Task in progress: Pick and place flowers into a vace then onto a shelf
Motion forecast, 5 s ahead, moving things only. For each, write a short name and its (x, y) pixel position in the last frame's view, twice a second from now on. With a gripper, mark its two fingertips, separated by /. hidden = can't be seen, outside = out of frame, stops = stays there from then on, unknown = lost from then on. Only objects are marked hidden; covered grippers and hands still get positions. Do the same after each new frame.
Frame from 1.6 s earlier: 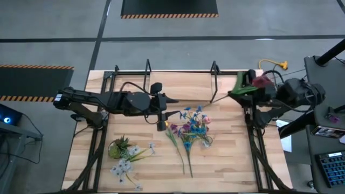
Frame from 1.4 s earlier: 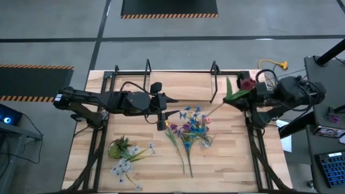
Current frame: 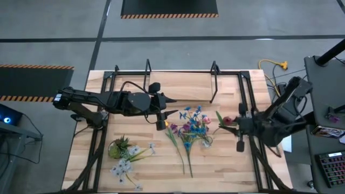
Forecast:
dark red tulip: (221, 123) (221, 125) (220, 126) (215, 130) (213, 132) (212, 132) (214, 132) (217, 138) (221, 144) (223, 147) (224, 148)
robot's right gripper: (219, 125)/(219, 125) (218, 124)/(218, 124) (216, 129)/(216, 129) (213, 132)/(213, 132) (212, 133)/(212, 133) (212, 134)/(212, 134) (212, 136)/(212, 134) (215, 143)/(215, 135) (221, 139)/(220, 130) (224, 135)/(223, 126) (228, 132)/(226, 127)

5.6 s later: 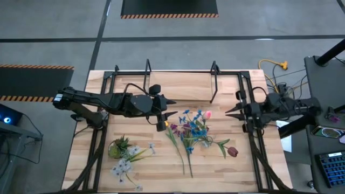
robot's left gripper: (175, 101)/(176, 109) (175, 101)/(176, 109) (174, 101)/(176, 108) (175, 102)/(176, 109) (175, 104)/(176, 111) (173, 111)/(174, 118) (174, 119)/(174, 126) (176, 120)/(177, 126) (169, 122)/(173, 125) (170, 124)/(174, 127) (168, 126)/(175, 130)
robot's right gripper: (225, 115)/(225, 114) (220, 109)/(220, 108) stops

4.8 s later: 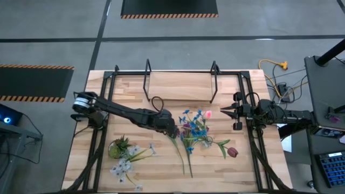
yellow tulip: (174, 143) (174, 143) (174, 143) (174, 143) (174, 143) (171, 143) (165, 145) (162, 145) (163, 145) (159, 144) (154, 142)
robot's left gripper: (169, 125)/(175, 129) (167, 128)/(174, 131) (167, 133)/(174, 135) (167, 130)/(175, 132) (164, 131)/(171, 132) (165, 132)/(167, 133) (160, 136)/(161, 137) (159, 134)/(162, 136) (158, 137)/(164, 138) (158, 138)/(162, 139) (159, 138)/(159, 138)

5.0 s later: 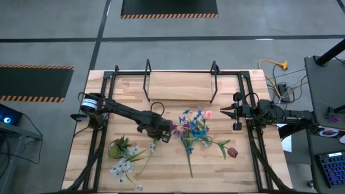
yellow tulip: (154, 142) (157, 129) (157, 112) (148, 109) (130, 115) (115, 133) (106, 152) (105, 154) (105, 152) (104, 148) (107, 152)
robot's left gripper: (159, 138)/(159, 138) (162, 123)/(162, 123) (165, 104)/(165, 104) (148, 103)/(148, 103) (131, 111)/(131, 111) (119, 131)/(119, 131) (108, 150)/(108, 150) (109, 156)/(109, 156) (109, 156)/(109, 156) (106, 145)/(106, 145) (109, 154)/(109, 154)

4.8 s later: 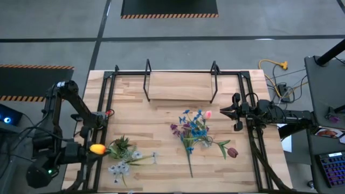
yellow tulip: (107, 151) (107, 152) (107, 153) (111, 154) (115, 156) (116, 156) stops
robot's left gripper: (110, 151)/(110, 151) (108, 154)/(108, 154) (109, 155)/(109, 155) (116, 159)/(116, 159) (120, 159)/(120, 159) (118, 162)/(117, 169) (108, 167)/(105, 176) (120, 136)/(120, 145) (140, 115)/(140, 123) (135, 100)/(135, 107) (135, 109)/(135, 113)

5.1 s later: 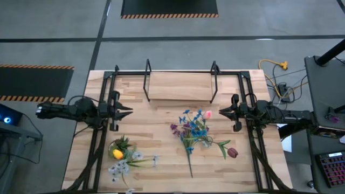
robot's right gripper: (219, 112)/(219, 111) (219, 112)/(219, 111) (229, 114)/(228, 113) (239, 118)/(238, 116) (245, 130)/(241, 126) (237, 143)/(232, 137) (231, 159)/(227, 152) (230, 180)/(227, 172) (228, 187)/(226, 181) outside/(222, 190) outside/(213, 191)

